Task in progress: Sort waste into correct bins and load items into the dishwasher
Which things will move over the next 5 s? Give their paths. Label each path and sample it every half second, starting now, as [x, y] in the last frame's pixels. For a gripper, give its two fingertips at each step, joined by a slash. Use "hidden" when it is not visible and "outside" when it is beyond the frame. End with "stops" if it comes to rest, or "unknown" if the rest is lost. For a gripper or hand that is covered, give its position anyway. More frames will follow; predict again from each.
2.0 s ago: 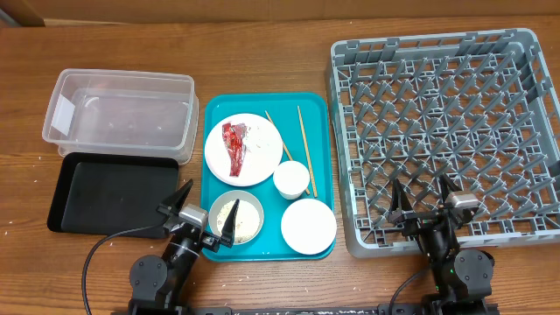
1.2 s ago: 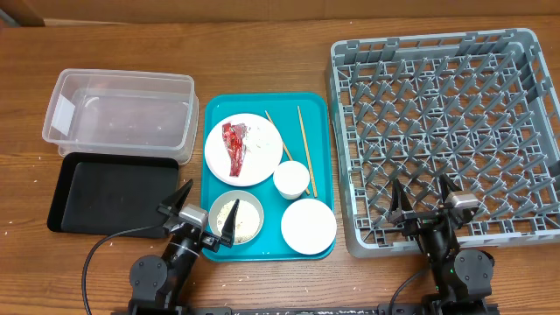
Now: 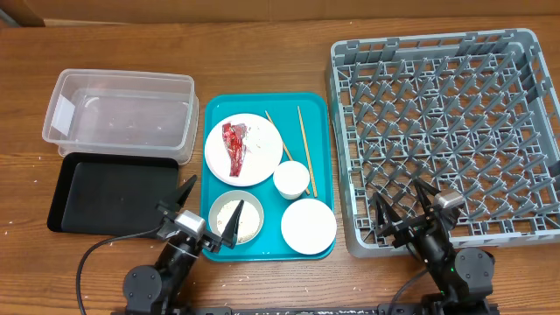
white cup: [291, 179] [291, 179] [292, 179] [292, 174] [288, 164] [291, 137] [293, 136] [285, 136] [347, 153] [381, 182] [378, 196]
robot's left gripper: [196, 176]/[241, 199] [187, 168]/[235, 190] [215, 156]/[255, 165] [265, 168]/[294, 175] [273, 177]/[273, 177] [269, 136]/[269, 136] [275, 135]/[275, 135] [277, 139]/[279, 137] [264, 145]/[281, 143] [254, 153]/[277, 150] [249, 165]/[275, 163]
robot's right gripper: [375, 194]/[413, 180] [393, 187]/[437, 178] [372, 151]/[411, 150] [367, 162]/[403, 163] [368, 163]/[403, 165] [339, 163]/[365, 148] [293, 164]/[311, 143] [294, 158]/[306, 142] [350, 176]/[375, 171] [374, 192]/[404, 197] [356, 175]/[402, 184]

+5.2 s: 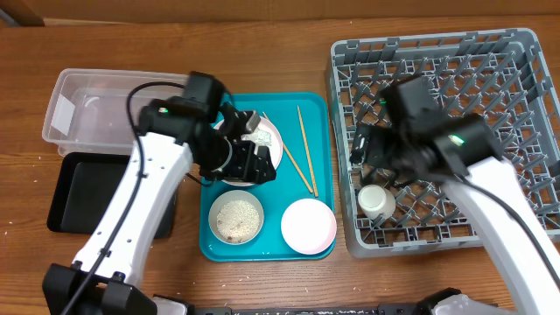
grey bowl: [236, 217] [236, 217] [231, 219] [214, 213] [177, 191] [143, 172] [147, 171] [156, 171] [165, 171] [221, 186] [238, 211]
white rice: [237, 220] [237, 220] [232, 222] [214, 221] [174, 212] [138, 207] [134, 209] [133, 208] [131, 208] [128, 203] [128, 203]
robot's left gripper: [241, 175]/[273, 177] [251, 207]/[270, 207] [261, 213]/[261, 213] [247, 196]/[247, 196] [169, 168]/[170, 167] [135, 164]/[135, 163] [132, 159]/[132, 159] [132, 160]/[132, 160] [149, 165]/[149, 165] [239, 189]/[239, 189] [257, 216]/[262, 216]
robot's right gripper: [357, 146]/[405, 157] [370, 145]/[419, 156] stops

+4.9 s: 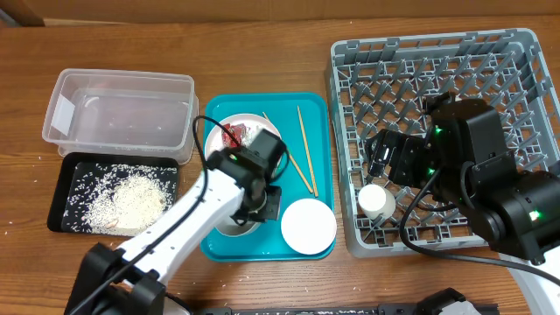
red wrapper: [234, 148] [234, 148] [234, 148] [234, 148] [234, 148] [234, 148] [233, 150] [217, 154] [154, 131] hidden hidden
crumpled white napkin: [257, 141] hidden hidden hidden hidden [163, 131] [151, 129] [152, 130] [156, 132] hidden hidden
robot's left gripper: [260, 214]/[261, 214] [241, 197]/[278, 198] [240, 145]/[271, 145] [264, 150]/[264, 150] [228, 117]/[228, 117] [175, 111]/[207, 101] [220, 147]/[243, 146] [231, 148]/[231, 148] [136, 119]/[168, 105] [162, 128]/[198, 122] [196, 154]/[231, 155]
robot's right gripper: [368, 146]/[417, 156] [368, 146]/[417, 157] [365, 147]/[414, 157] [359, 146]/[407, 156] [359, 146]/[407, 156] [359, 146]/[407, 157] [360, 148]/[408, 158] [360, 149]/[408, 158] [360, 151]/[409, 159] [364, 153]/[413, 162] [376, 159]/[425, 168]

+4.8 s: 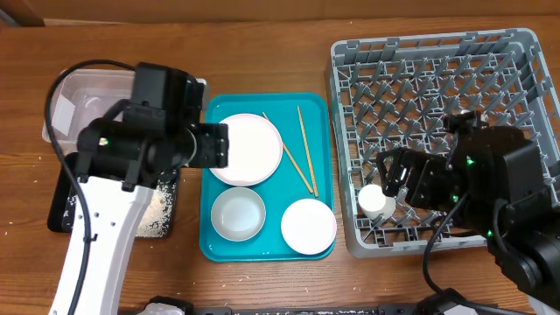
grey bowl: [238, 214] [238, 214] [238, 214] [238, 214] [238, 214] [238, 214] [238, 214] [238, 214] [244, 205] [301, 153] [410, 101]
robot's left gripper: [189, 145]/[227, 146] [181, 170]/[237, 174] [178, 175]/[235, 179] [177, 139]/[231, 156] [185, 181]/[231, 194] stops
robot's right gripper: [378, 159]/[428, 168] [371, 156]/[421, 166] [362, 153]/[410, 163] [357, 152]/[405, 162] [357, 152]/[405, 162] [356, 150]/[404, 161] [260, 188]/[294, 182] [254, 203]/[274, 201] [265, 211]/[265, 211] [348, 149]/[349, 149] [462, 112]/[463, 113]

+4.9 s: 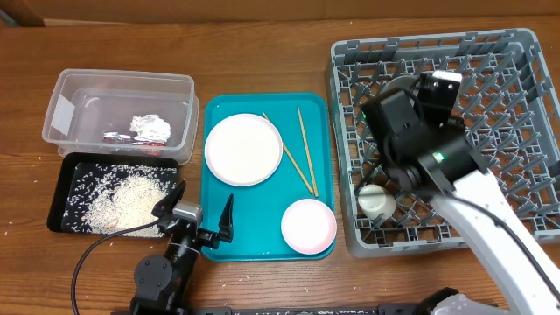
grey bowl: [403, 98] [439, 115] [436, 131] [414, 152] [405, 161] stops
pale pink bowl: [308, 226] [308, 226] [308, 226] [308, 226] [308, 226] [309, 224] [309, 216] [297, 208] [289, 163] [494, 90] [512, 144]
robot's right gripper: [444, 119]/[444, 119] [470, 131]/[471, 131] [445, 147]/[448, 147] [377, 135]/[396, 140] [293, 188]/[311, 188] [303, 218]/[317, 205] [304, 208]/[318, 193] [313, 200]/[317, 195] [318, 147]/[318, 147] [518, 120]/[518, 120] [544, 156]/[544, 156]

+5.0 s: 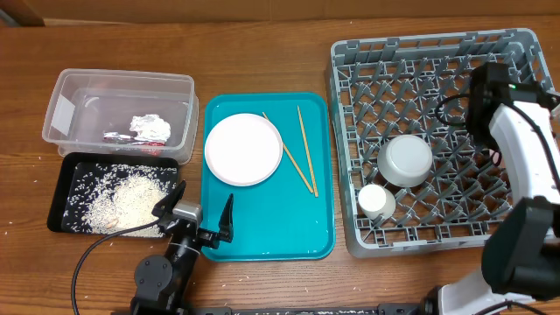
white cup: [376, 202] [376, 202] [374, 200] [370, 196] stops
pale pink bowl: [512, 144] [506, 137] [501, 136] [493, 140] [476, 147] [456, 156] [455, 157] [454, 157] stops
robot's right gripper: [544, 156]/[544, 156] [517, 149]/[517, 149] [511, 149]/[512, 149] [510, 150]/[510, 150] [462, 157]/[472, 157] [419, 131]/[428, 133] [478, 133]/[480, 135] [456, 154]/[456, 154] [421, 142]/[421, 142] [452, 146]/[453, 146] [445, 158]/[445, 158]

